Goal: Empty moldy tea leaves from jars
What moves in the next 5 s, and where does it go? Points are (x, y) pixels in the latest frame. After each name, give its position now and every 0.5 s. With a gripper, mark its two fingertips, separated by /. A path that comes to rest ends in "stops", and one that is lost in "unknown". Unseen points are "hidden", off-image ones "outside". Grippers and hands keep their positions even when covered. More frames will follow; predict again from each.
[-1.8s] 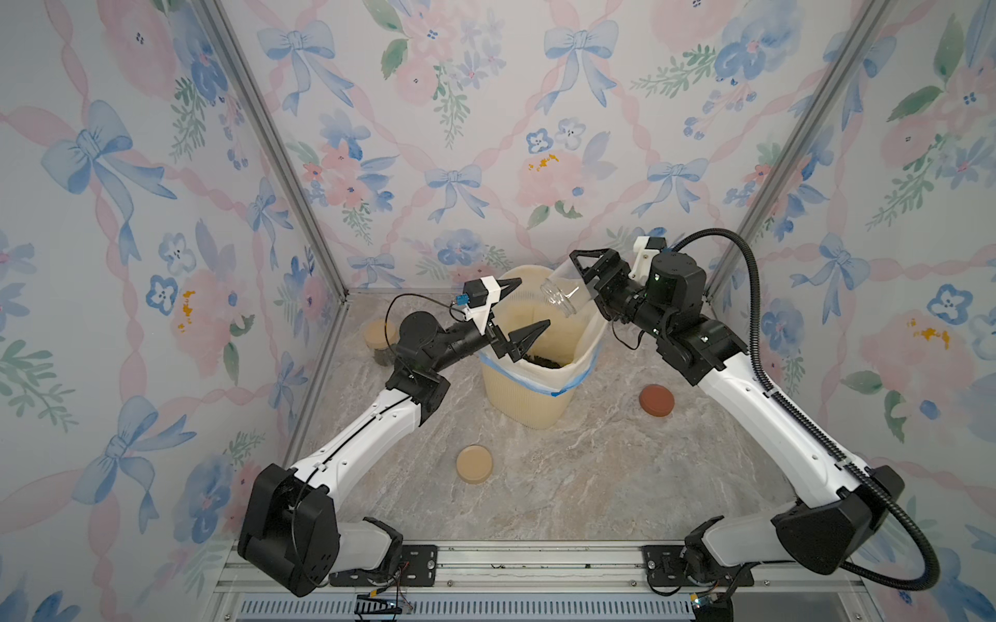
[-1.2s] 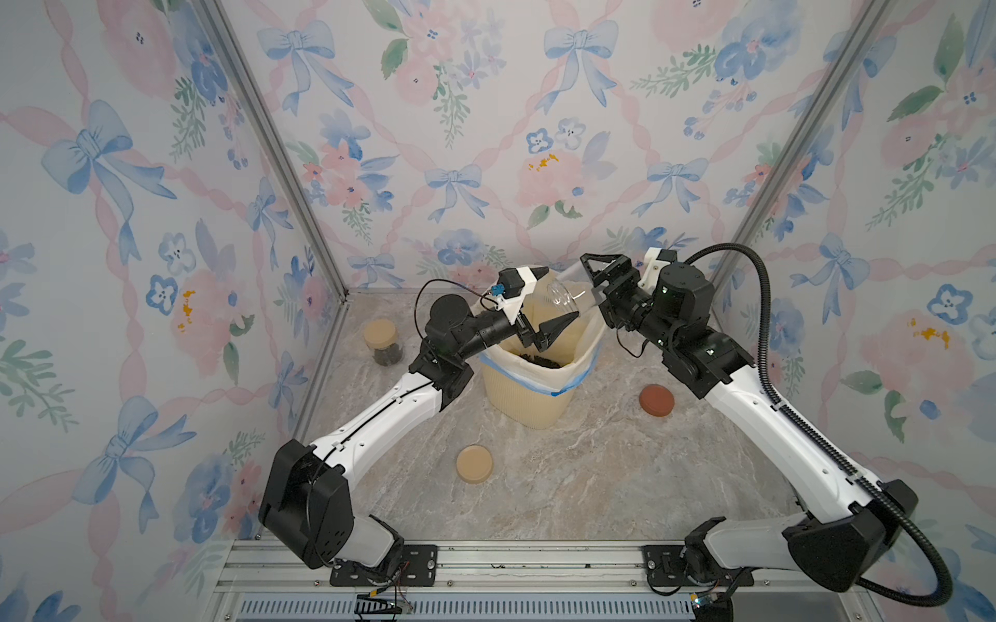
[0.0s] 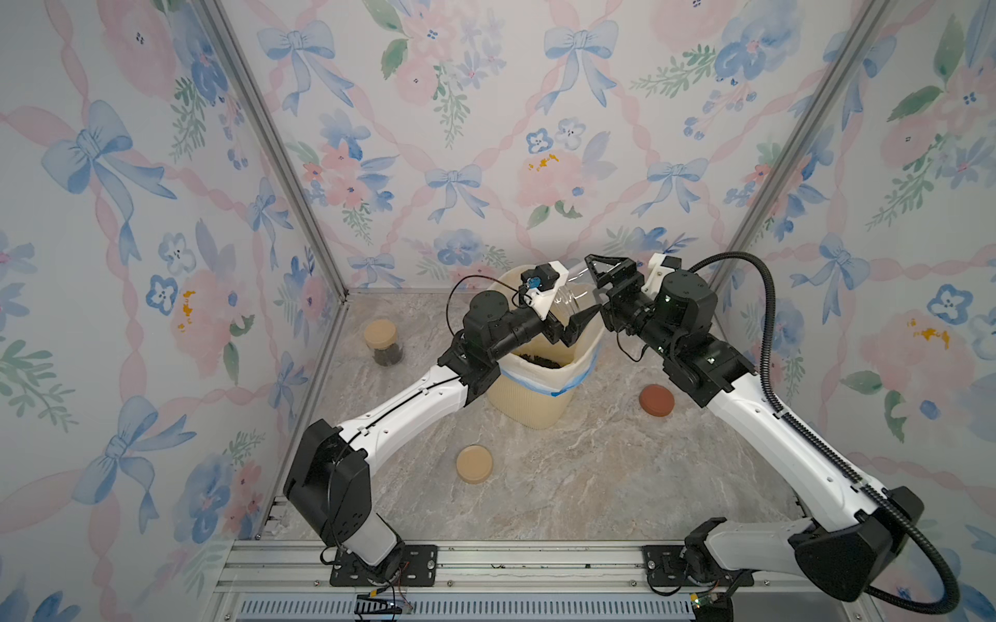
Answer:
empty clear glass jar: (579, 285) (579, 283) (577, 281) (557, 270) (490, 263) (454, 291) (437, 331) (440, 360) (447, 376) stops
robot's left gripper: (565, 271)/(598, 306) (570, 275)/(598, 304) (568, 272)/(597, 302) (550, 262)/(580, 288) (469, 249)/(505, 266) (424, 290)/(461, 299) (420, 332)/(455, 338) (422, 366)/(456, 370) (430, 388)/(462, 395) (435, 393)/(465, 403) (436, 393)/(465, 404)
robot's right gripper: (588, 258)/(594, 289) (589, 258)/(595, 289) (589, 256)/(593, 292) (591, 255)/(593, 292) (587, 260)/(591, 296) (560, 263)/(572, 295) (526, 285)/(550, 305) (526, 297)/(554, 309) (533, 304)/(561, 310) (533, 324)/(561, 328) (536, 322)/(563, 327)

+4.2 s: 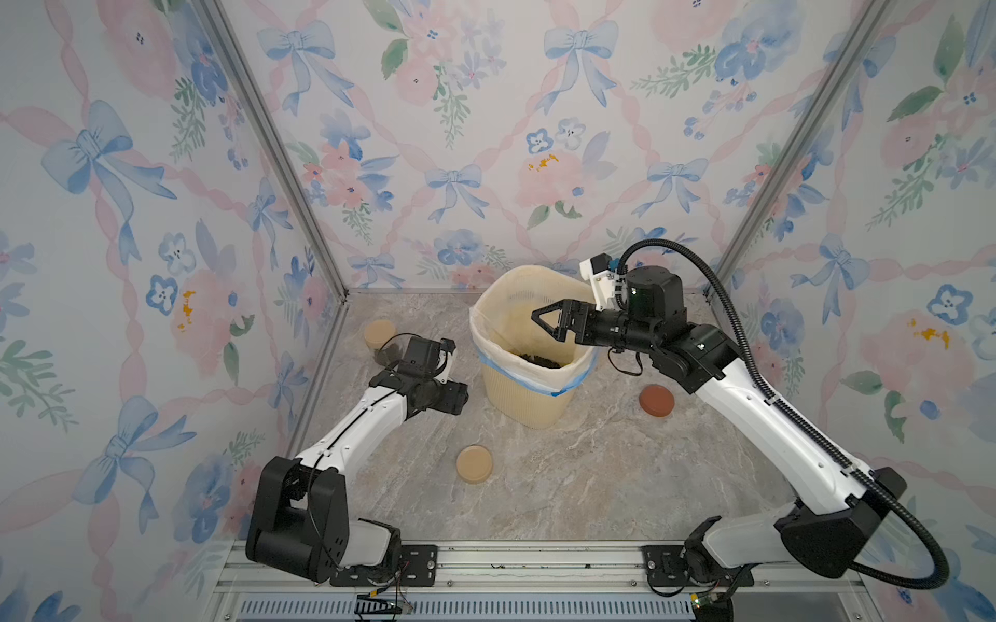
robot's left gripper: (434, 390)/(464, 398) (435, 396)/(465, 406) (437, 391)/(466, 402) (440, 387)/(469, 398) (439, 385)/(472, 397) (431, 367)/(467, 379) (415, 359)/(455, 367) (386, 352)/(429, 347) (360, 343)/(400, 331) (357, 331)/(394, 319) (363, 331)/(398, 321)
robot's right gripper: (533, 316)/(561, 320) (536, 323)/(563, 327) (536, 322)/(562, 328) (537, 323)/(563, 330) (537, 323)/(563, 331) (543, 321)/(569, 329) (550, 316)/(576, 320) (560, 322)/(586, 320) (563, 342)/(589, 335) (567, 358)/(592, 348) (565, 359)/(590, 349)

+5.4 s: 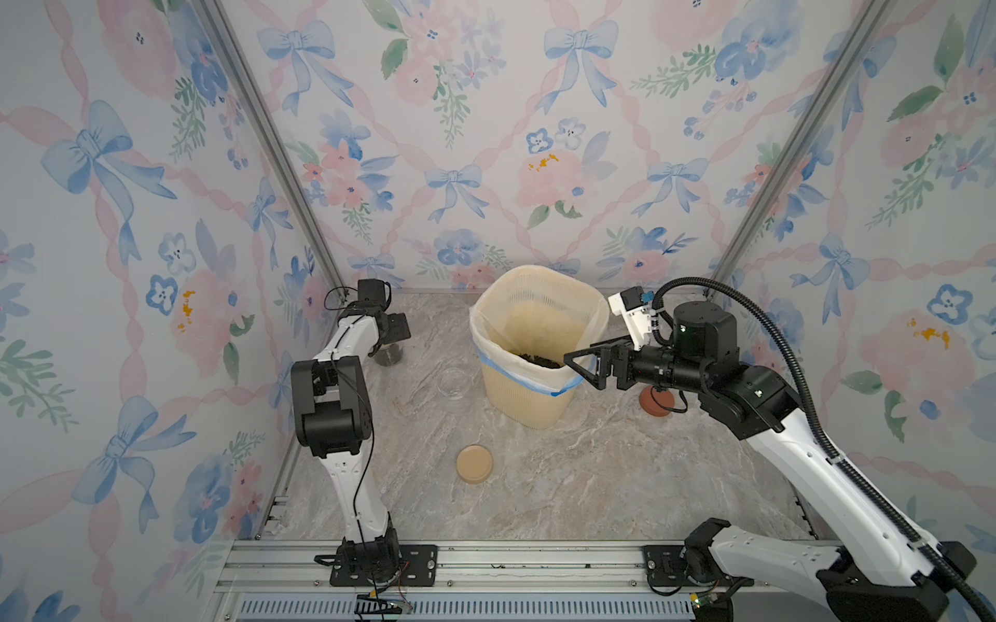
glass jar with tea leaves: (383, 344) (384, 345) (387, 353) (396, 356) (422, 364) (451, 383) (478, 413) (499, 427) (510, 426) (518, 423) (526, 425)
tan round jar lid: (378, 333) hidden hidden hidden hidden (436, 371) (463, 398) (485, 410) (495, 407) (504, 404) (510, 401)
robot's left gripper: (366, 341)/(401, 331) (370, 343)/(399, 335) (370, 347)/(401, 340) (377, 353)/(411, 346) (394, 352)/(428, 345) (429, 377)/(462, 375) (464, 403)/(494, 409) (485, 412)/(513, 424) (495, 409)/(521, 423) (504, 407)/(528, 423) (514, 403)/(536, 421)
robot's right gripper: (565, 358)/(589, 349) (563, 358)/(588, 348) (563, 358)/(588, 348) (559, 355)/(586, 346) (556, 359)/(588, 337) (543, 378)/(572, 344) (533, 441)/(557, 394) (533, 449)/(556, 401) (528, 455)/(549, 407) (519, 451)/(541, 404) (510, 448)/(532, 403)

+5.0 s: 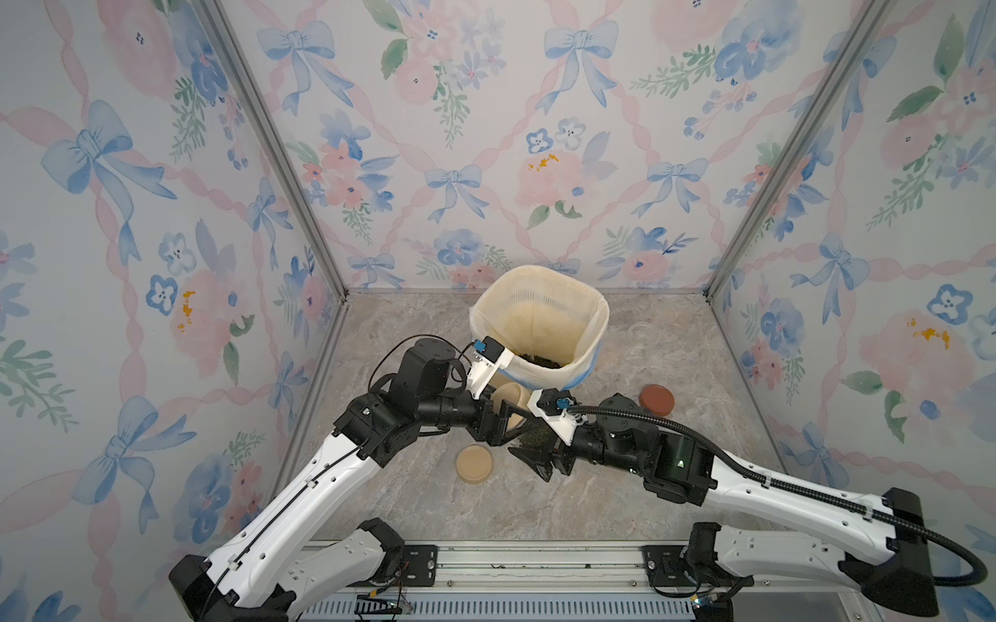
glass jar with tea leaves: (526, 425) (529, 425) (533, 425) (536, 425) (540, 425) (543, 424) (547, 422) (561, 416) (584, 405) stops
tan round jar lid: (510, 401) (514, 400) (515, 401) (516, 403) (517, 404) (513, 398) (496, 389) (477, 394) hidden hidden hidden
robot's left gripper: (514, 403)/(536, 421) (518, 402)/(539, 420) (519, 397)/(542, 420) (518, 393)/(542, 419) (519, 393)/(540, 416) (518, 390)/(539, 412) (496, 370)/(519, 389) (468, 382)/(498, 392) (474, 420)/(508, 430) (501, 445)/(533, 462) (509, 465)/(539, 483)
robot's right gripper: (510, 448)/(532, 403) (511, 444)/(529, 405) (514, 445)/(532, 405) (522, 443)/(540, 403) (523, 445)/(541, 406) (523, 445)/(541, 406) (526, 443)/(545, 405) (543, 441)/(563, 402) (564, 425)/(588, 384) stops

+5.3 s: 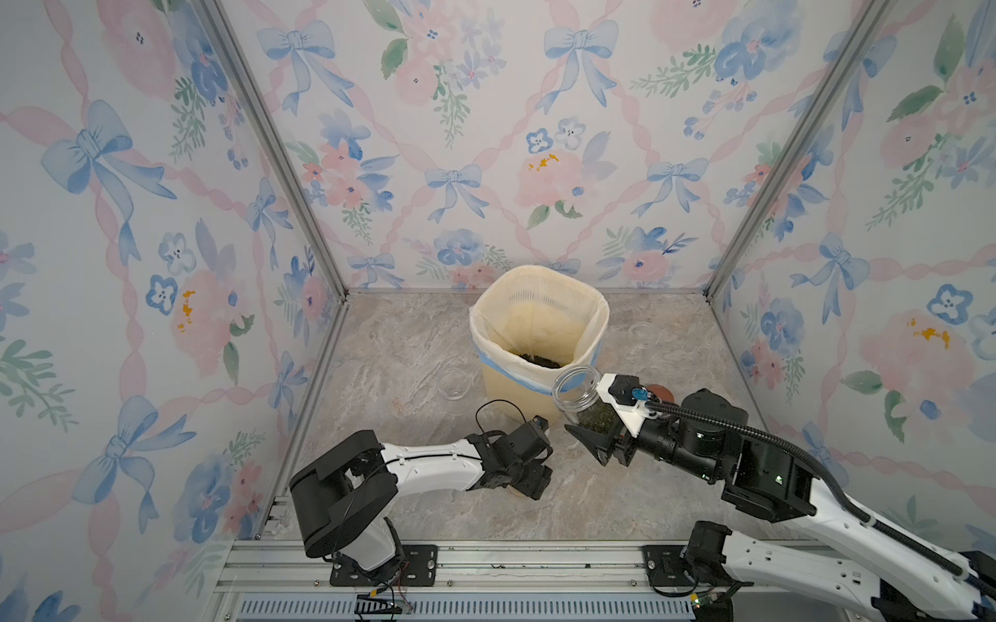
glass jar with tea leaves: (587, 401) (588, 401) (588, 394) (585, 358) (586, 319) (574, 301) (566, 305) (564, 313) stops
robot's left gripper: (517, 464)/(546, 483) (520, 463)/(554, 483) (512, 461)/(548, 482) (503, 391)/(542, 413) (516, 317)/(551, 335) (531, 299)/(555, 311) (543, 301)/(562, 309) (551, 306)/(568, 313) (558, 310)/(570, 315) (557, 303)/(571, 306) (547, 295)/(561, 287)
robot's right gripper: (567, 424)/(592, 383) (568, 424)/(593, 383) (568, 417)/(595, 379) (565, 380)/(593, 347) (566, 331)/(591, 314) (554, 311)/(570, 302) (550, 317)/(562, 308) (547, 330)/(558, 319) (546, 338)/(554, 326) (548, 336)/(561, 322) (565, 342)/(594, 317)

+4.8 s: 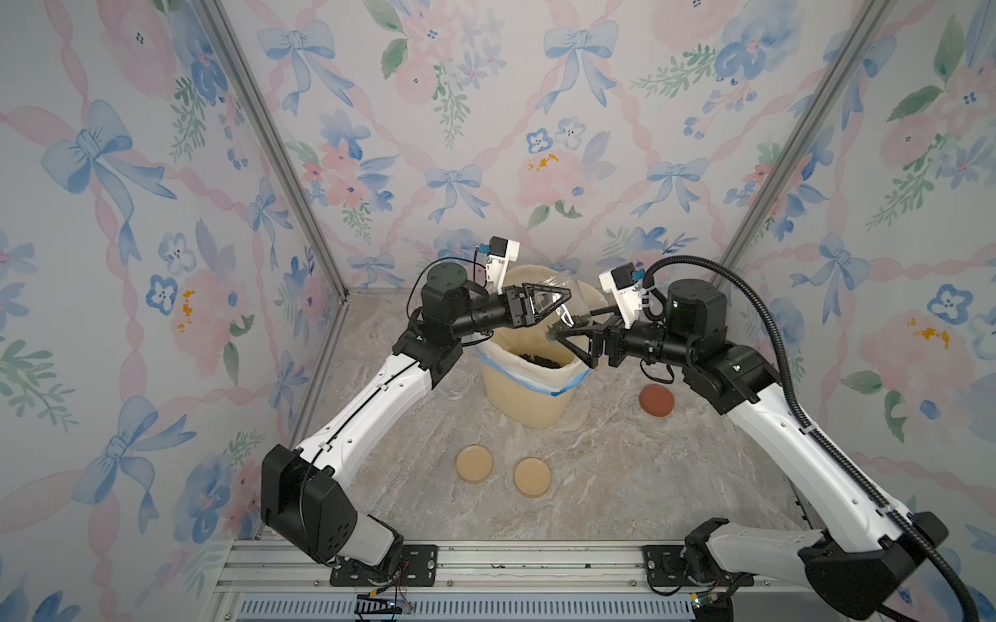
glass jar with tea leaves: (562, 316) (568, 319) (562, 318) (557, 317) (556, 315) (557, 313) (564, 302) (575, 294) (562, 304) (550, 314) (538, 328)
robot's left gripper: (551, 296)/(566, 294) (548, 300)/(560, 283) (549, 303)/(557, 279) (550, 308)/(557, 281) (550, 310)/(557, 283) (549, 312)/(558, 280) (524, 300)/(532, 270) (491, 259)/(506, 242) (445, 289)/(464, 275) (441, 311)/(462, 299) (441, 311)/(462, 301)
robot's right gripper: (558, 336)/(581, 318) (555, 336)/(590, 308) (544, 324)/(581, 295) (538, 322)/(577, 292) (540, 319)/(574, 294) (539, 319)/(573, 294) (547, 312)/(581, 293) (561, 302)/(592, 292) (541, 316)/(572, 310) (522, 324)/(555, 316) (519, 344)/(551, 333)

